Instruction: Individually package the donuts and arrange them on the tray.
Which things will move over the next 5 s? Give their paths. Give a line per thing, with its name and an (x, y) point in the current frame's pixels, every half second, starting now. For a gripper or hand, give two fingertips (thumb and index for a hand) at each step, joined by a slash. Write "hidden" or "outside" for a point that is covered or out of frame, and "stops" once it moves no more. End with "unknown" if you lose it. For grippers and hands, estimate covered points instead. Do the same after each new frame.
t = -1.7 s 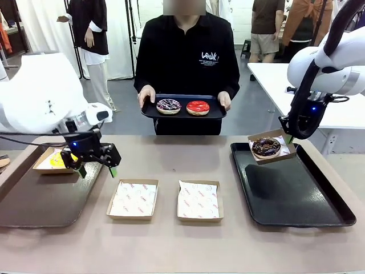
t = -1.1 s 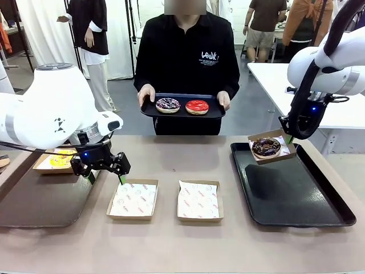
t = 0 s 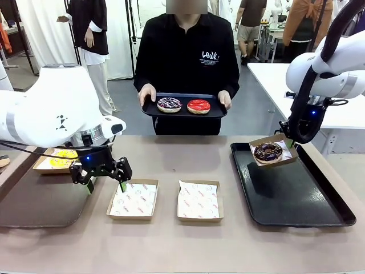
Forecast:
chocolate donut with nut sprinkles: (268, 153) (268, 156) (268, 158) (269, 160) stops
paper-lined cardboard box: (274, 151) (273, 155) (273, 157) (274, 159) stops
paper-lined cardboard box: (133, 199) (133, 199) (133, 199) (133, 199) (133, 199) (131, 199) (132, 196) (137, 178) (143, 144) (145, 137) (147, 135)
hand on the left: (153, 101)/(142, 106) (153, 101)/(142, 106) (153, 101)/(142, 106) (153, 101)/(142, 107) (153, 102)/(142, 107) (153, 102)/(142, 107) (153, 101)/(142, 107) (153, 101)/(142, 106) (153, 98)/(142, 104) (165, 95)/(155, 100) (181, 95)/(174, 99)
robot's left gripper: (124, 190)/(94, 191) (125, 196)/(93, 198) (128, 192)/(98, 194) (127, 192)/(100, 193) (124, 194)/(106, 194) (117, 196)/(113, 196) (115, 195)/(115, 195) (119, 174)/(118, 174) (125, 136)/(125, 136) (128, 130)/(127, 130) (129, 128)/(129, 128)
robot's right gripper: (290, 147)/(289, 147) (289, 151)/(289, 151) (288, 152)/(288, 152) (292, 153)/(284, 152) (296, 153)/(281, 152) (302, 152)/(278, 149) (302, 151)/(278, 148) (325, 142)/(309, 129) outside outside outside

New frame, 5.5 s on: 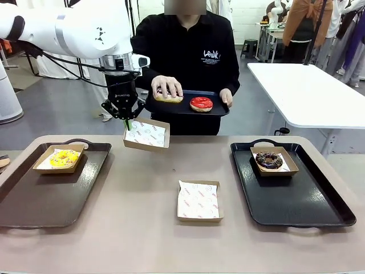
paper-lined cardboard box: (147, 135) (147, 135) (147, 137) (147, 137) (147, 137) (147, 137) (123, 136) (94, 150) (66, 169) (49, 180) (47, 181)
dark donut with white drizzle: (168, 95) (152, 128) (152, 136) (152, 136) (152, 135) (152, 135) (129, 135) (102, 149) (75, 168) (58, 179) (57, 180)
red glazed donut: (201, 104) (204, 104) (204, 105) (198, 106) (193, 108) (191, 108) (194, 107) (196, 107) stops
small black serving tray: (187, 103) (190, 103) (190, 104) (184, 106) (179, 107) (177, 108) (180, 107) (182, 107) stops
hand on the left: (181, 96)/(174, 97) (169, 127)/(160, 131) (170, 125)/(161, 129) (155, 112)/(147, 119) (141, 100)/(133, 109) (140, 100)/(133, 110) (140, 102)/(135, 107) (142, 101)/(138, 106) (145, 100)/(140, 105) stops
hand on the right: (225, 103)/(229, 107) (227, 101)/(232, 105) (226, 102)/(231, 106) (221, 103)/(226, 107) (216, 105)/(220, 109) (215, 105)/(219, 109) (218, 104)/(223, 108) (220, 104)/(225, 108) stops
robot's left gripper: (129, 128)/(129, 128) (129, 128)/(129, 128) (129, 128)/(129, 128) (129, 128)/(129, 128) (129, 128)/(129, 128) (129, 128)/(129, 128) (113, 125)/(113, 125) (70, 140)/(70, 140) (41, 162)/(40, 162) (28, 174)/(28, 174) (28, 175)/(28, 175)
robot's right gripper: outside outside outside outside outside outside outside (340, 124)/(320, 106) (288, 142)/(263, 133) (279, 156)/(253, 148) (280, 156)/(254, 148)

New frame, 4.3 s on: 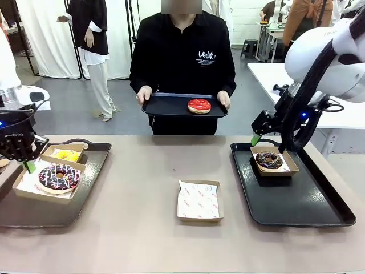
paper-lined cardboard box: (50, 180) (48, 181) (47, 182) (37, 185) (27, 188) (28, 187) (29, 187) (28, 188) (28, 189) (29, 190) (31, 191)
dark donut with white drizzle: (59, 179) (57, 180) (56, 181) (46, 184) (36, 188) (37, 187) (38, 187) (37, 188) (36, 189) stops
robot's left gripper: (32, 171)/(31, 171) (28, 175)/(28, 175) (28, 175)/(28, 175) (17, 178)/(16, 178) (8, 183)/(7, 184) (11, 182)/(10, 182) (11, 182)/(10, 182) (12, 181)/(11, 181) (11, 181)/(11, 181) (13, 182)/(13, 182) (14, 182)/(14, 182)
robot's right gripper: (280, 152)/(254, 145) (280, 156)/(254, 148) (280, 156)/(254, 148) (264, 162)/(237, 156) (243, 177)/(214, 173) (234, 187)/(206, 184) (235, 187)/(206, 183) (233, 188)/(205, 184) (231, 202)/(203, 197) stops

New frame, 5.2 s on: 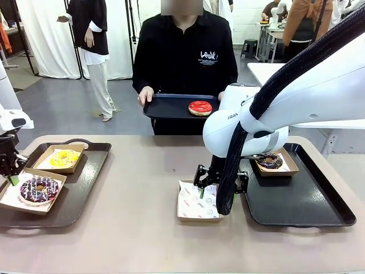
paper-lined cardboard box: (200, 201) (198, 201) (197, 200) (195, 195) (195, 172) (196, 150) (185, 139) (184, 132) stops
red glazed donut: (200, 108) (200, 108) (200, 108) (199, 107) (196, 105) (194, 103) (193, 102) (190, 97) (182, 107) (184, 127) (184, 131)
small black serving tray: (185, 107) (185, 107) (185, 106) (184, 106) (182, 104) (180, 102) (179, 102) (179, 103) (180, 103) (182, 104) (179, 105)
hand on the left: (149, 102)/(143, 106) (149, 101)/(143, 105) (149, 101)/(143, 105) (149, 99)/(143, 103) (150, 92)/(143, 98) (152, 84)/(143, 92) (180, 91)/(174, 98) (193, 93)/(188, 98) (189, 100)/(183, 105) (192, 117)/(185, 124) (158, 106)/(150, 115)
hand on the right: (222, 103)/(228, 109) (222, 103)/(227, 109) (222, 103)/(227, 109) (222, 103)/(227, 108) outside outside (218, 100)/(222, 104) stops
robot's left gripper: (15, 184)/(15, 184) (26, 182)/(4, 182) (27, 179)/outside (27, 177)/outside (23, 160)/(0, 170) outside outside outside stops
robot's right gripper: (230, 203)/(202, 198) (226, 204)/(205, 201) (218, 205)/(213, 204) (216, 204)/(215, 204) (217, 189)/(216, 189) (217, 147)/(217, 147) (202, 134)/(202, 134) (203, 129)/(203, 129) stops

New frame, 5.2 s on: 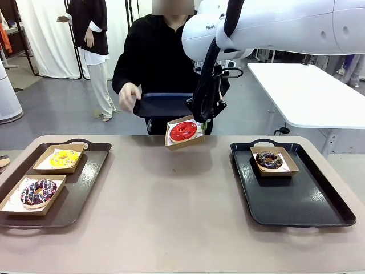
paper-lined cardboard box: (185, 132) (202, 134) (241, 149) (268, 166) (270, 167) (274, 169) (284, 180) (290, 189) (282, 190) stops
red glazed donut: (184, 132) (200, 133) (238, 150) (263, 166) (265, 168) (267, 170) (277, 181) (284, 191) (277, 191) (276, 193) (276, 194)
small black serving tray: (177, 106) (169, 109) (168, 110) (183, 107) (212, 99) (239, 92) (258, 88) (275, 86) (288, 90) (296, 95) (304, 101)
hand on the left: (140, 99)/(132, 108) (132, 105)/(126, 108) (131, 106)/(125, 108) (147, 104)/(141, 108) (181, 99)/(177, 104) (214, 95)/(212, 101) (249, 93)/(246, 98) (283, 94)/(278, 99) (301, 101)/(295, 106) (306, 106)/(301, 111) (313, 112)/(308, 118)
hand on the right: (217, 101)/(221, 104) outside (207, 107)/(212, 110) (215, 102)/(221, 104) (232, 92)/(240, 94) (248, 83)/(256, 84) (252, 78)/(260, 78) (256, 76)/(264, 76) (269, 78)/(276, 78) (276, 82)/(284, 82) (284, 88)/(293, 88)
robot's right gripper: (204, 129)/(203, 129) (217, 124)/(217, 124) (267, 145)/(267, 145) (297, 164)/(296, 164) (296, 166)/(295, 166) (296, 166)/(296, 166) (315, 182)/(315, 182) (314, 189)/(314, 189) (303, 190)/(303, 190) stops

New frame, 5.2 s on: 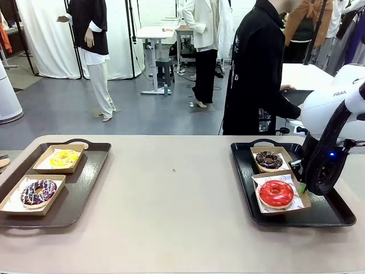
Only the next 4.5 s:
small black serving tray: (306, 102) (311, 103) stops
hand on the left: (315, 112)/(311, 118) (323, 116)/(319, 120) (325, 117)/(321, 121) (326, 118)/(322, 122) stops
hand on the right: (286, 89)/(295, 89) (285, 91)/(295, 90) (285, 91)/(296, 91) (286, 91)/(296, 91) (289, 91)/(296, 91) (292, 92)/(297, 91) stops
robot's right gripper: (303, 193)/(302, 193) (308, 199)/(296, 198) (311, 196)/(293, 194) (318, 194)/(288, 191) (313, 182)/(289, 176) (360, 139)/(358, 114) outside outside stops

